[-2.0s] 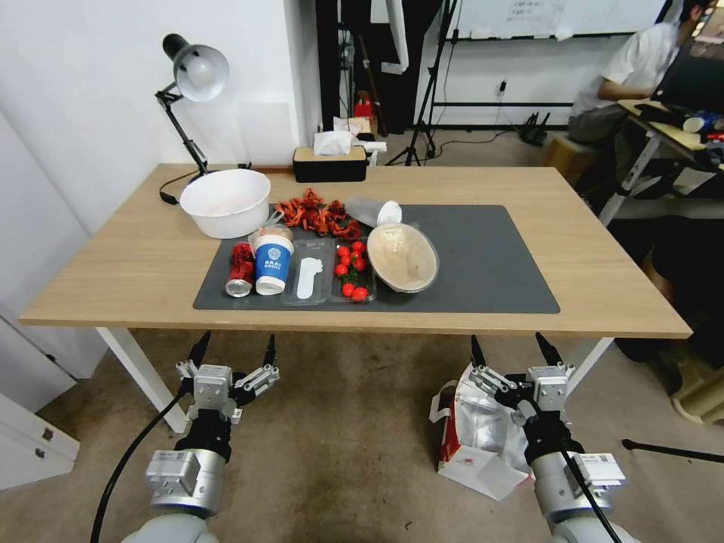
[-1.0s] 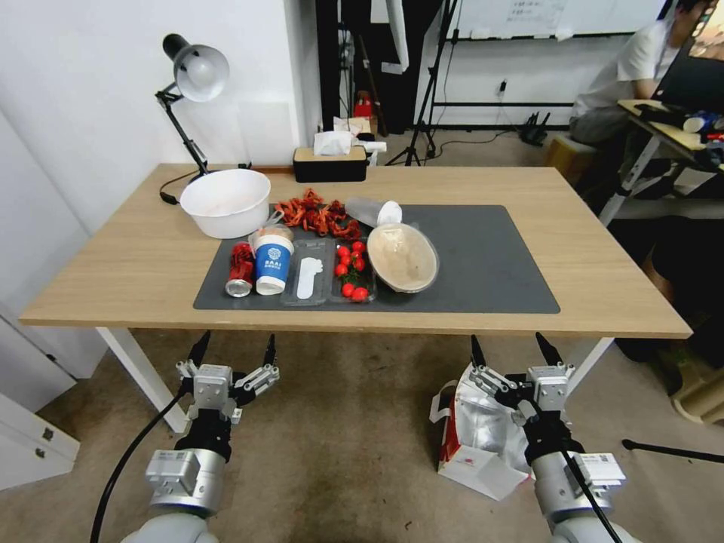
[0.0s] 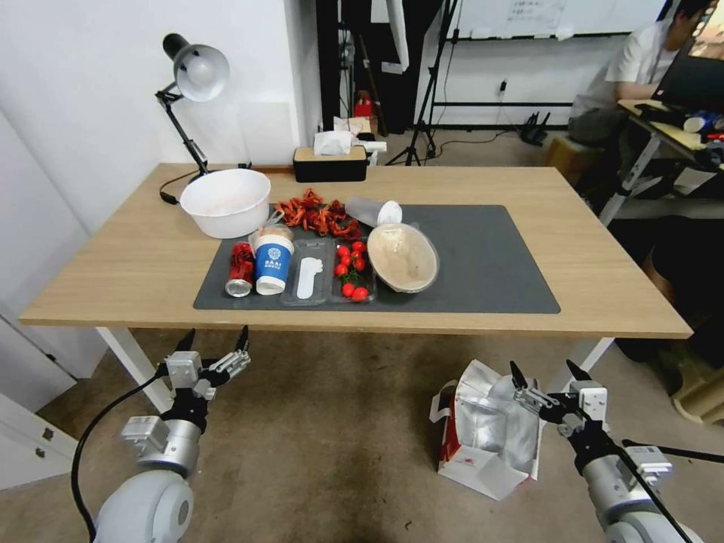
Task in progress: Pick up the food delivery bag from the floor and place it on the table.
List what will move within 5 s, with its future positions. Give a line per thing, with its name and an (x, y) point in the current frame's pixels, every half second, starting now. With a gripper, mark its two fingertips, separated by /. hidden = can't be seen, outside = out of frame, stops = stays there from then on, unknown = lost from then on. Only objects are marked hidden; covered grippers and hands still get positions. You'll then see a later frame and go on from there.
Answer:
red and white delivery bag: (488, 430) (488, 430) (491, 427) (492, 424) (494, 421) (497, 419) (499, 416) (502, 412) (504, 409) (507, 406) (509, 403)
robot's left gripper: (196, 329)/(247, 325) (188, 331)/(240, 327) (194, 337)/(246, 333) (197, 338)/(248, 333) (202, 336)/(252, 332) (211, 338)/(260, 334) (214, 339)/(262, 335) (219, 337)/(268, 334) stops

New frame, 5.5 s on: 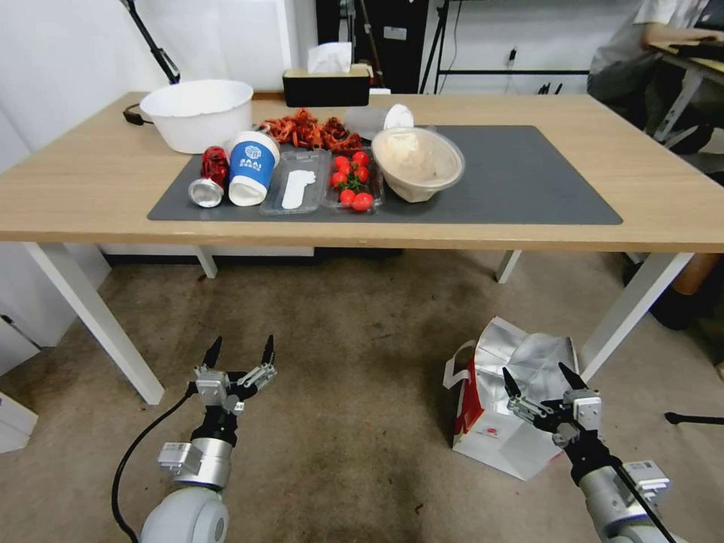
red and white delivery bag: (511, 399) (515, 396) (518, 393) (521, 389) (524, 385) (528, 380) (532, 376) stops
robot's left gripper: (223, 337)/(272, 336) (223, 337)/(273, 336) (222, 338)/(272, 337) (224, 337)/(274, 336) (225, 337)/(274, 336) (228, 335)/(277, 335) (228, 335)/(277, 335) (227, 335)/(276, 335) (231, 332)/(279, 333) (236, 332)/(285, 333) (237, 333)/(286, 333)
robot's right gripper: (559, 365)/(505, 369) (560, 365)/(506, 370) (561, 366)/(506, 370) (561, 366)/(506, 370) (561, 365)/(506, 369) (561, 364)/(506, 369) (561, 364)/(506, 369) (561, 364)/(505, 369) (608, 360)/(547, 350) (654, 376)/(590, 352) (638, 392)/(574, 374)

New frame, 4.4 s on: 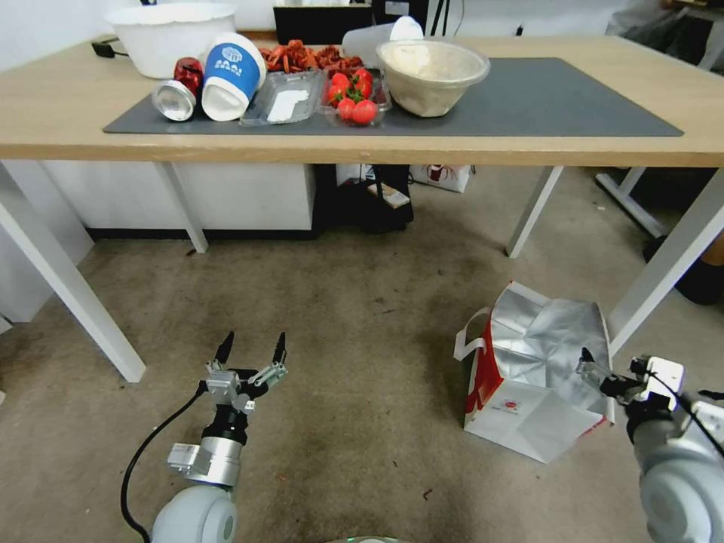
red and white delivery bag: (535, 372) (535, 372) (535, 372) (535, 372) (534, 372) (532, 373) (494, 388) (457, 395) (426, 380) (403, 419) (395, 429)
robot's left gripper: (236, 332)/(284, 333) (237, 333)/(286, 333) (238, 333)/(287, 333) (239, 332)/(288, 333) (239, 332)/(288, 333) (239, 331)/(287, 331) (235, 328)/(283, 329) (235, 322)/(285, 326) (235, 318)/(285, 324) (221, 320)/(273, 322) (214, 321)/(269, 322)
robot's right gripper: (653, 373)/(588, 350) (641, 390)/(577, 371) (636, 397)/(574, 381) (629, 401)/(570, 386) (607, 399)/(578, 392) (591, 397)/(591, 397) (561, 391)/(561, 391) (517, 377)/(516, 377) (505, 358)/(505, 358) (466, 357)/(466, 357) (463, 370)/(463, 370)

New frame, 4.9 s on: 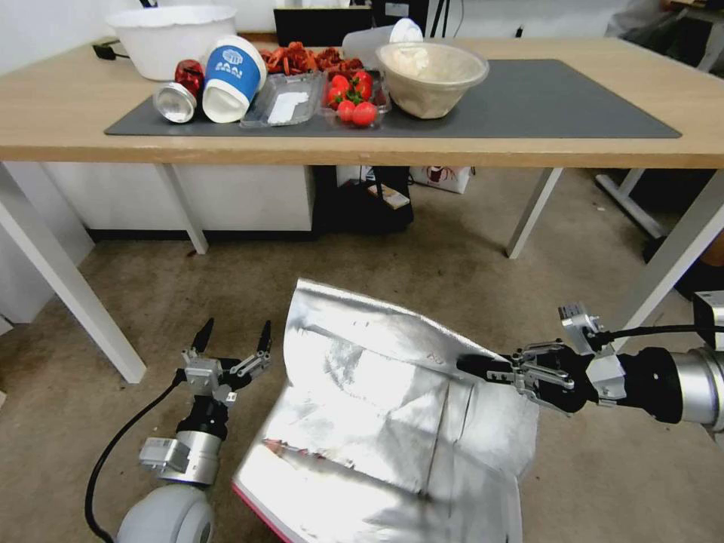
red and white delivery bag: (394, 428) (403, 436) (412, 443) (413, 444) (415, 445) (416, 446) (418, 444) (420, 442) stops
robot's left gripper: (215, 319)/(270, 321) (200, 320)/(257, 320) stops
robot's right gripper: (463, 366)/(463, 366) (472, 374)/(472, 374) (475, 376)/(475, 377) (472, 382)/(472, 382) (474, 376)/(474, 376) (475, 372)/(475, 372) (475, 370)/(475, 370) (477, 367)/(477, 367) stops

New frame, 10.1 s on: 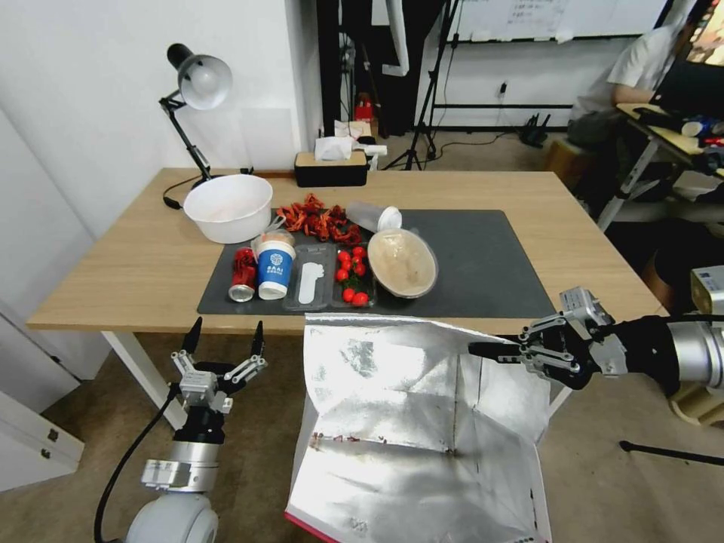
red and white delivery bag: (421, 433) (420, 434) (415, 433) (416, 411) (451, 343) (506, 273) (560, 204) (553, 232) (558, 229) (563, 215) (576, 214)
robot's left gripper: (204, 317)/(262, 322) (199, 317)/(258, 320) (195, 316)/(253, 319) (189, 318)/(248, 320) (190, 318)/(249, 321) (193, 317)/(251, 320) (195, 316)/(253, 320) (200, 317)/(257, 321) (203, 315)/(260, 319) (221, 313)/(276, 319) (232, 312)/(286, 319)
robot's right gripper: (474, 351)/(474, 351) (473, 351)/(473, 352) (472, 351)/(472, 351) (473, 339)/(473, 339) (521, 235)/(521, 235) (631, 137)/(631, 137) (677, 151)/(677, 151) (662, 195)/(662, 195) (638, 195)/(638, 195) (664, 198)/(661, 200) (686, 199)/(660, 208)

